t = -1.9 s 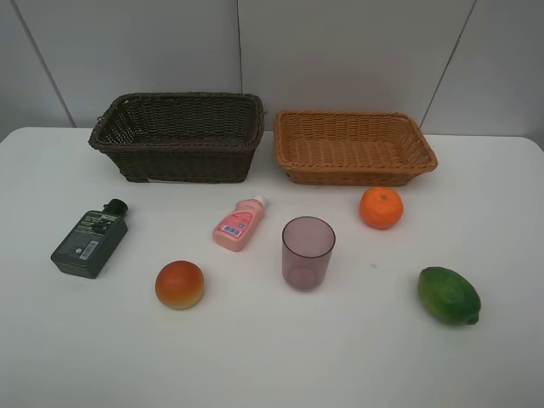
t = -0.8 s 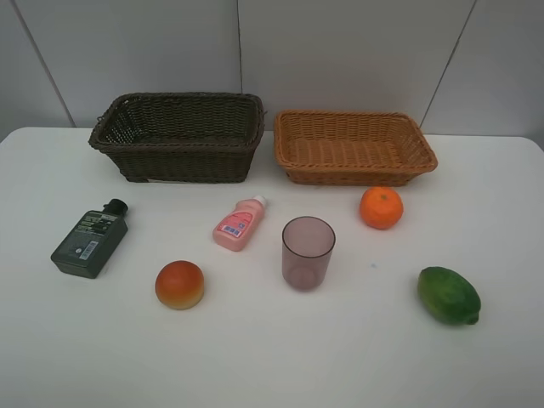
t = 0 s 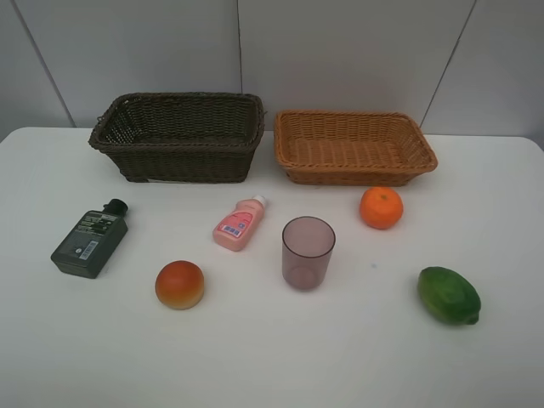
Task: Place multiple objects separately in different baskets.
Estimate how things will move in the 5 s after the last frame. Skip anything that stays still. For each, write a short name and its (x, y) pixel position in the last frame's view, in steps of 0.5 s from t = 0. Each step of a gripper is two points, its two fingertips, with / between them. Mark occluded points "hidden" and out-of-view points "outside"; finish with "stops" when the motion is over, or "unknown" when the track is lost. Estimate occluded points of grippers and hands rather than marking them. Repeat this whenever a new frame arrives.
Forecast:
right gripper: outside outside outside outside outside outside (474, 224)/(542, 209) (459, 243)/(530, 229) (430, 269)/(494, 257) (417, 289)/(476, 278) (416, 295)/(475, 282)

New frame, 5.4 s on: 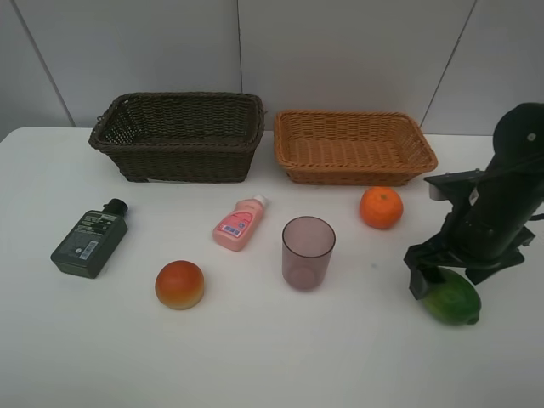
green lime: (449, 296) (449, 296) (449, 296) (449, 296) (451, 298) (456, 295) (455, 247) (433, 156) (404, 115) (388, 129) (374, 141)
right gripper: (416, 298)/(474, 285) (417, 305)/(474, 292) (416, 311)/(473, 297) (417, 319)/(473, 303) (421, 320)/(472, 305) (426, 314)/(474, 300) (423, 263)/(473, 252) (402, 171)/(450, 162) (379, 128)/(419, 121) (366, 141)/(403, 134) (357, 150)/(399, 140)

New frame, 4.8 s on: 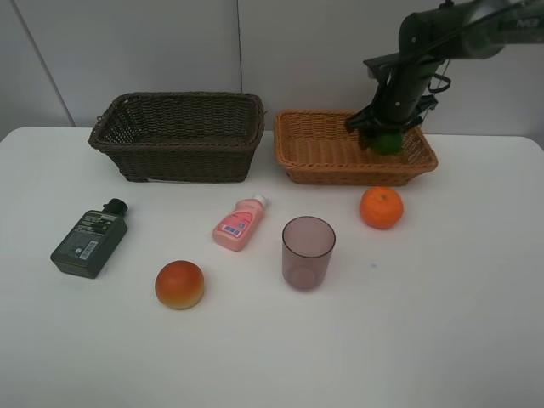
right gripper: (362, 150)/(399, 142) (355, 152)/(400, 140) (362, 137)/(411, 124) (376, 118)/(429, 105) (382, 140)/(438, 130) (367, 181)/(420, 178) (356, 206)/(408, 203) (355, 215)/(406, 210) (354, 222)/(404, 217) (358, 223)/(403, 218) (362, 221)/(405, 215)

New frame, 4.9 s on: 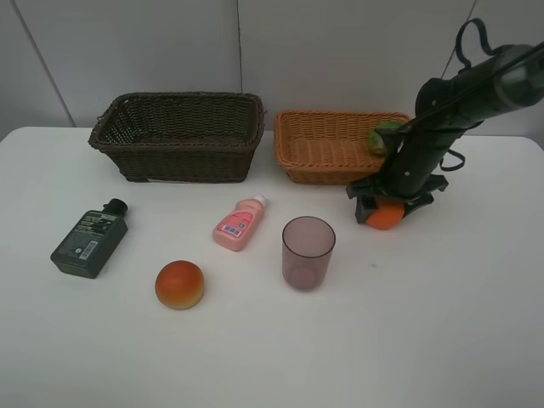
orange: (382, 208) (394, 195) (412, 178) (400, 135) (378, 108) (363, 120) (359, 128) (337, 131) (312, 135) stops
right gripper: (360, 224)/(402, 218) (369, 212)/(415, 206) (384, 196)/(434, 187) (372, 151)/(421, 144) (352, 122)/(396, 117) (341, 133)/(382, 127) (337, 141)/(379, 134) (335, 141)/(379, 136) (337, 129)/(384, 123) (350, 134)/(401, 124) (367, 145)/(423, 133)

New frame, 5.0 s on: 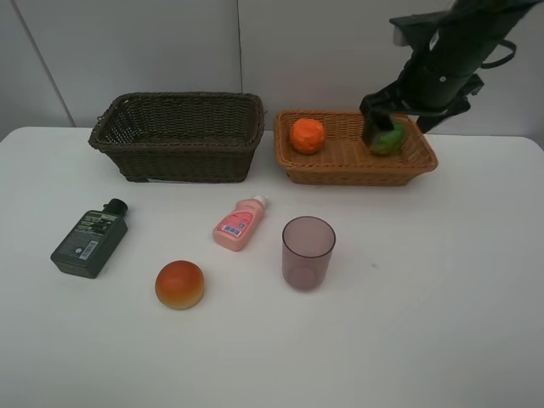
right gripper: (367, 145)/(423, 133) (409, 168)/(472, 153) (461, 185)/(512, 169) (521, 196)/(542, 181) outside outside outside outside outside outside outside

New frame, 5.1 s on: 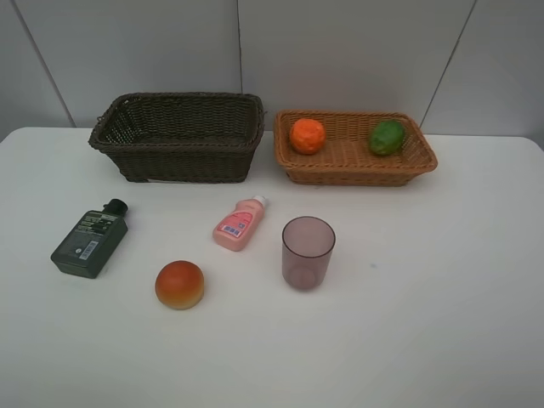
left gripper: outside outside outside outside outside (7, 177)/(0, 170) (66, 212)/(3, 206) (83, 232)/(21, 226) (97, 239)/(39, 231) (102, 234)/(47, 225) (106, 237)/(52, 228)

